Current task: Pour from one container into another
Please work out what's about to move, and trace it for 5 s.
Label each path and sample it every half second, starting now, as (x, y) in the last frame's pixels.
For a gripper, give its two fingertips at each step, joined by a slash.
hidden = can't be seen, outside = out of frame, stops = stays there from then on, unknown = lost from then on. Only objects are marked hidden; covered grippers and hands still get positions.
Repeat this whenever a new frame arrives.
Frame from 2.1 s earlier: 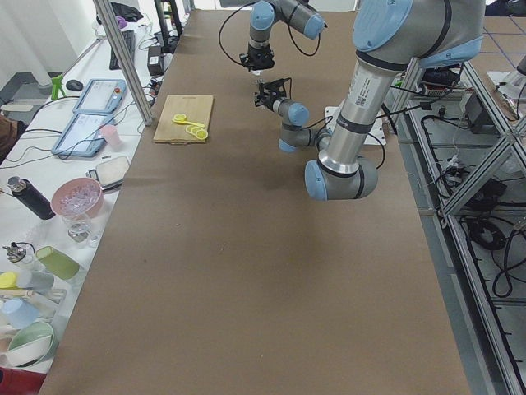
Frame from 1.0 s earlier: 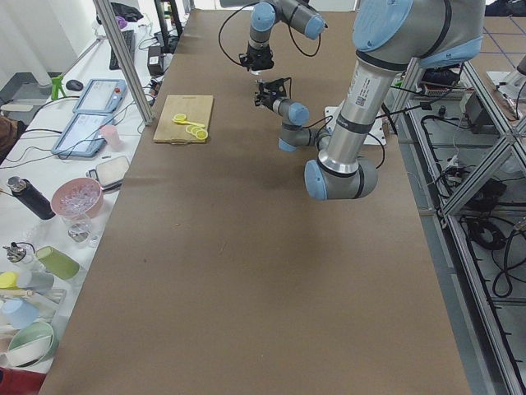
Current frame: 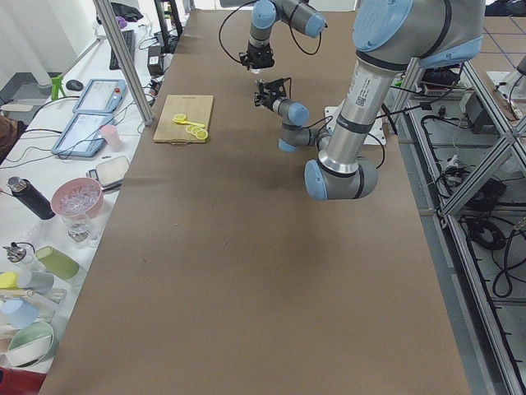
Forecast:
small clear glass: (256, 69) (254, 60) (253, 51) (249, 41) (244, 32) (241, 29) (240, 33) (239, 36) (239, 43) (239, 50) (241, 58)
steel jigger: (261, 92) (260, 93) (259, 93) (258, 94) (256, 94) (250, 94) (238, 94) (227, 93) (224, 96) (222, 100) (220, 103)
robot's left gripper: (256, 94)/(259, 93) (256, 94)/(259, 93) (255, 95)/(258, 94) (254, 95)/(257, 94) (252, 96)/(255, 95) (242, 92)/(245, 91) (232, 92)/(235, 91) (220, 95)/(223, 93) (215, 96)/(218, 95) (217, 104)/(220, 103) (211, 103)/(214, 102)
robot's right gripper: (260, 69)/(250, 70) (261, 66)/(251, 67) (259, 58)/(248, 58) (253, 43)/(243, 42) (248, 37)/(239, 36) (248, 36)/(239, 35) (247, 39)/(238, 37) (243, 45)/(235, 43) (241, 51)/(233, 49) (242, 57)/(235, 55) (246, 68)/(239, 66)

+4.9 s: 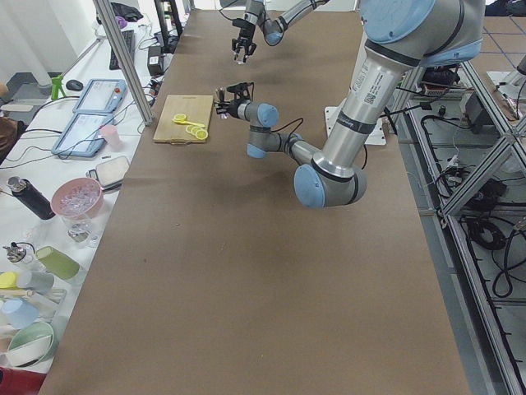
small clear glass: (241, 57) (244, 64) (247, 71) (247, 73) (247, 74) (248, 73) stops
steel jigger: (222, 104) (215, 99) (207, 95) (207, 102) (208, 113) (214, 123) (221, 134) (228, 144) (233, 153) (238, 161) (239, 166)
robot's left gripper: (214, 104)/(217, 103) (202, 93)/(206, 92) (199, 94)/(203, 93) (196, 106)/(199, 105) (200, 118)/(202, 116) (214, 130)/(216, 127) (217, 139)/(218, 136) (219, 150)/(219, 147) (224, 160)/(224, 157) (228, 167)/(227, 164) (230, 173)/(229, 169)
robot's right gripper: (245, 66)/(238, 64) (249, 74)/(242, 71) (249, 79)/(243, 76) (249, 81)/(242, 78) (249, 81)/(242, 78) (250, 79)/(244, 76) (253, 77)/(246, 74) (253, 76)/(245, 73) (256, 76)/(243, 71) (253, 72)/(240, 66) (250, 60)/(237, 55)

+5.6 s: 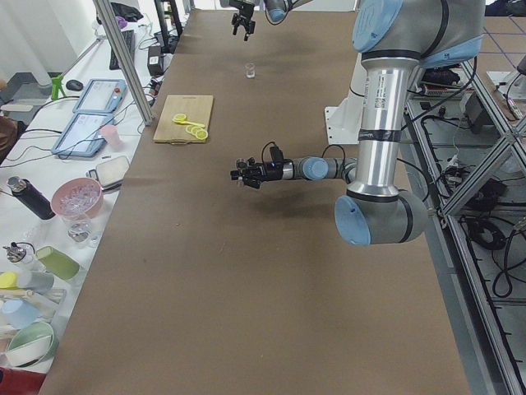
steel jigger: (241, 173) (242, 176) (242, 180) (241, 178) (239, 173) (233, 170) (226, 166) (219, 162) (222, 164) (225, 165) (228, 166)
robot's left gripper: (231, 178)/(231, 174) (232, 183)/(232, 180) (233, 185)/(233, 182) (232, 186)/(231, 183) (231, 177)/(230, 173) (223, 166)/(222, 162) (213, 163)/(212, 160) (211, 168)/(210, 165) (212, 171)/(211, 167) (217, 171)/(216, 167) (219, 170)/(218, 167)
robot's right gripper: (245, 42)/(235, 36) (244, 29)/(239, 23) (251, 19)/(251, 12) (257, 16)/(259, 8) (258, 13)/(261, 5) stops

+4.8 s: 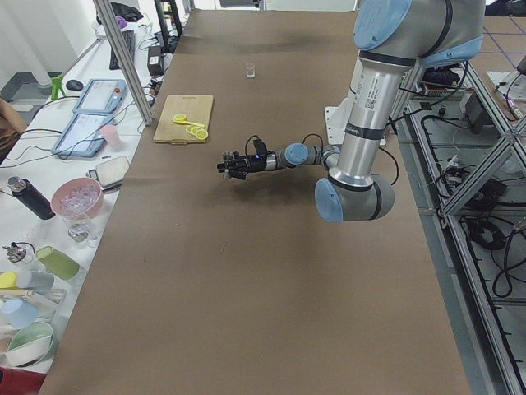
steel jigger: (227, 166) (229, 166) (232, 165) (234, 165) (236, 166) stops
robot's left gripper: (218, 170)/(217, 167) (220, 170)/(219, 167) (223, 170)/(222, 167) (226, 170)/(225, 167) (229, 170)/(228, 167) (230, 170)/(229, 167) (231, 170)/(230, 167) (232, 171)/(230, 166) (234, 173)/(232, 164) (238, 175)/(234, 160) (238, 174)/(234, 159)

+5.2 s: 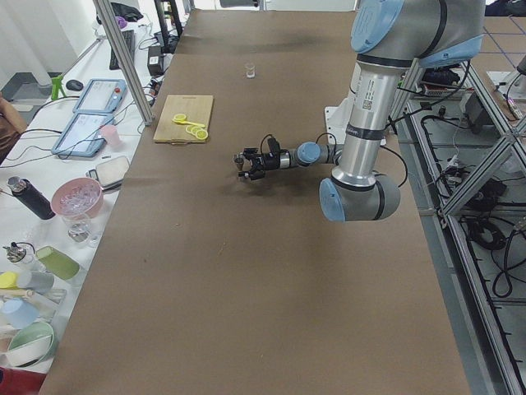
robot's left gripper: (238, 174)/(235, 158) (239, 172)/(235, 157) (240, 171)/(237, 155) (244, 171)/(241, 156) (246, 169)/(242, 154) (247, 165)/(244, 150) (251, 164)/(248, 147) (252, 155)/(249, 138) (251, 140)/(248, 125) (249, 129)/(246, 117) (240, 123)/(238, 113)

